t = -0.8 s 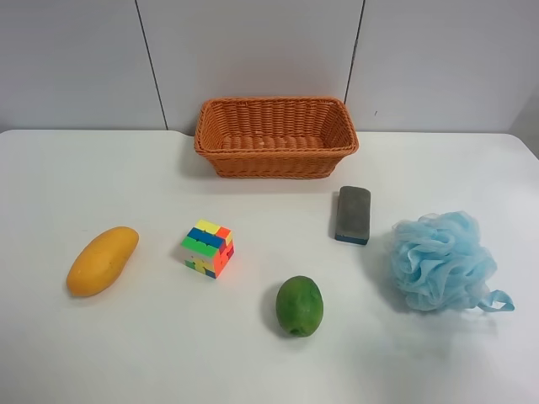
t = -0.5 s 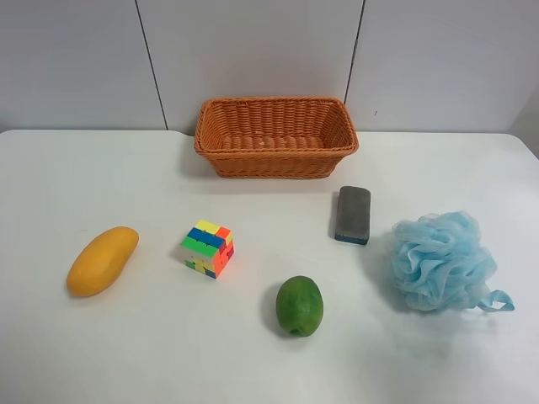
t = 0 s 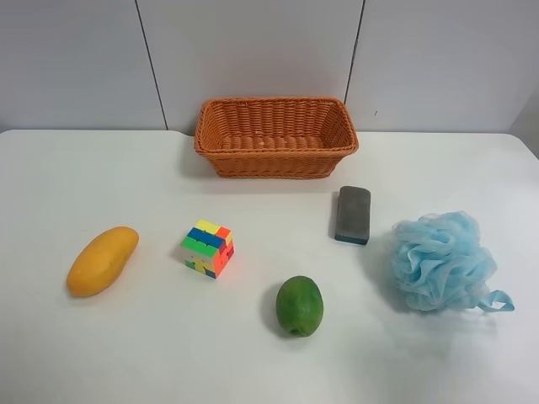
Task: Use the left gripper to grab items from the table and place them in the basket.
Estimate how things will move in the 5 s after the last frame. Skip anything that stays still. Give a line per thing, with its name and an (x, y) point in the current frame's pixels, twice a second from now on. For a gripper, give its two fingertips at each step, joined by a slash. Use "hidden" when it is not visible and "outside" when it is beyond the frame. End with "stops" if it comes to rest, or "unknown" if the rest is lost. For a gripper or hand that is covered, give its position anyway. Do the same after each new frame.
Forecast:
multicolored puzzle cube: (207, 249) (207, 249) (207, 249) (207, 249) (207, 249) (207, 249) (206, 249) (220, 142) (238, 97) (245, 123) (244, 131)
black robot gripper: outside outside (144, 212)/(152, 196) (228, 244)/(200, 223) (227, 251)/(197, 232) (226, 259)/(194, 240) (223, 263)/(191, 244) (237, 158)/(203, 142) (253, 110)/(223, 97) (262, 130)/(234, 118) (267, 133)/(234, 119)

